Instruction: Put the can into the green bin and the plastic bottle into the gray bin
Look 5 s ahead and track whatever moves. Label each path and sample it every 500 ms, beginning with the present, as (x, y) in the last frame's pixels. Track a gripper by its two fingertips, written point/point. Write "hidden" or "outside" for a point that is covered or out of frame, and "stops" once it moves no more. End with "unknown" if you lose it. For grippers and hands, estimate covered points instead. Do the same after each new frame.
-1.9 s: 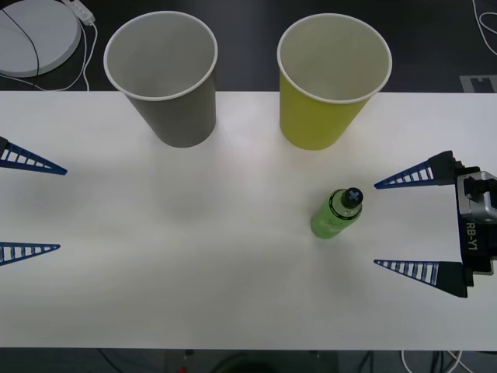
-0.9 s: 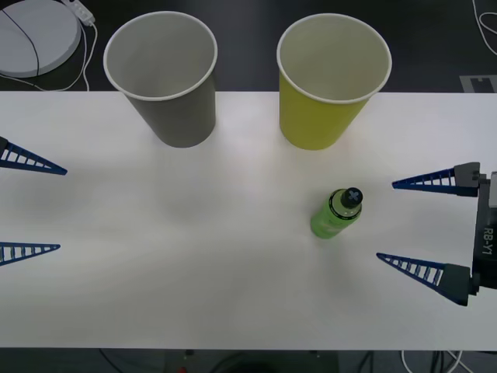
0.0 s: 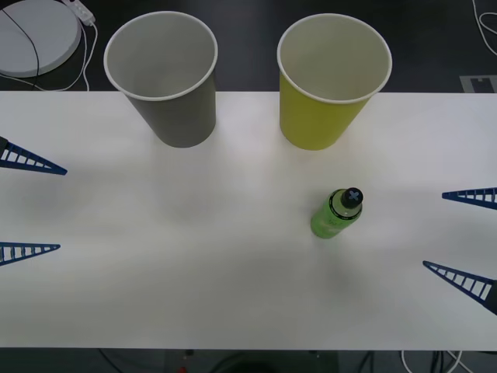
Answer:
robot's right gripper: (426, 262)/(443, 198) (439, 275)/(458, 217) (421, 272)/(446, 222) (398, 262)/(424, 216) (379, 256)/(405, 211) (363, 247)/(390, 203) (343, 237)/(371, 196) (325, 233)/(352, 191) (313, 229)/(340, 188) (317, 219)/(332, 197) (320, 213)/(327, 204)

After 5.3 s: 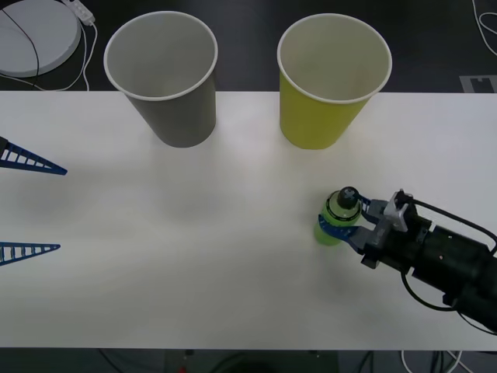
green plastic bottle with black cap: (338, 217) (353, 206) (370, 197) (387, 187) (378, 178) (355, 165) (331, 144) (317, 116) (297, 94) (246, 76) (207, 53)
robot's right gripper: (320, 212)/(326, 202) (333, 201)/(340, 190) (361, 194)/(367, 183) (373, 181)/(380, 171) (359, 166)/(366, 156) (330, 162)/(338, 151) (302, 139)/(309, 128) (293, 111)/(300, 100) (272, 92)/(278, 82) (217, 71)/(226, 61) (171, 47)/(181, 38)

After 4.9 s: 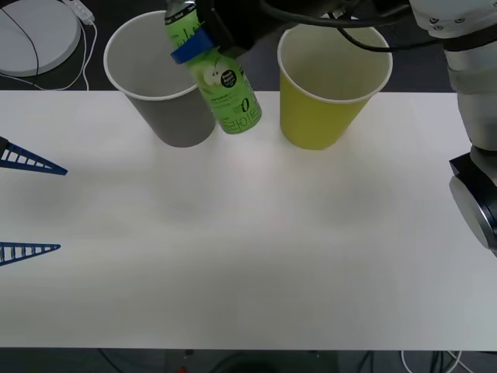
green plastic bottle with black cap: (213, 58) (193, 37) (171, 21) (157, 14) (149, 12) (152, 34) (155, 74) (158, 79) stops
robot's right gripper: (180, 52)/(190, 44) (159, 28)/(171, 20) (141, 7)/(153, 1) outside outside outside (94, 3)/outside (93, 1)/outside (98, 2)/outside (119, 21)/outside (160, 60)/(197, 17)

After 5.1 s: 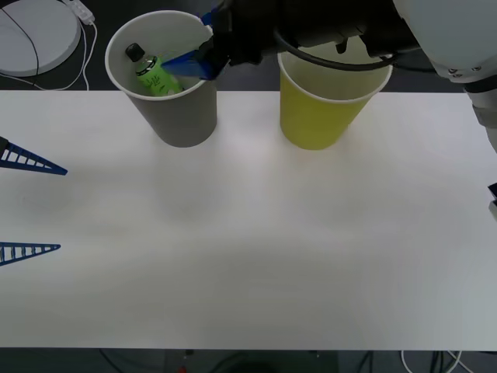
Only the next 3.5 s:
robot's right gripper: (166, 65)/(201, 21) (216, 113)/(244, 63) (278, 146)/(296, 87) (335, 184)/(340, 118) (372, 215)/(369, 146) (408, 239)/(403, 167) (419, 247)/(414, 175) (422, 246)/(416, 174)

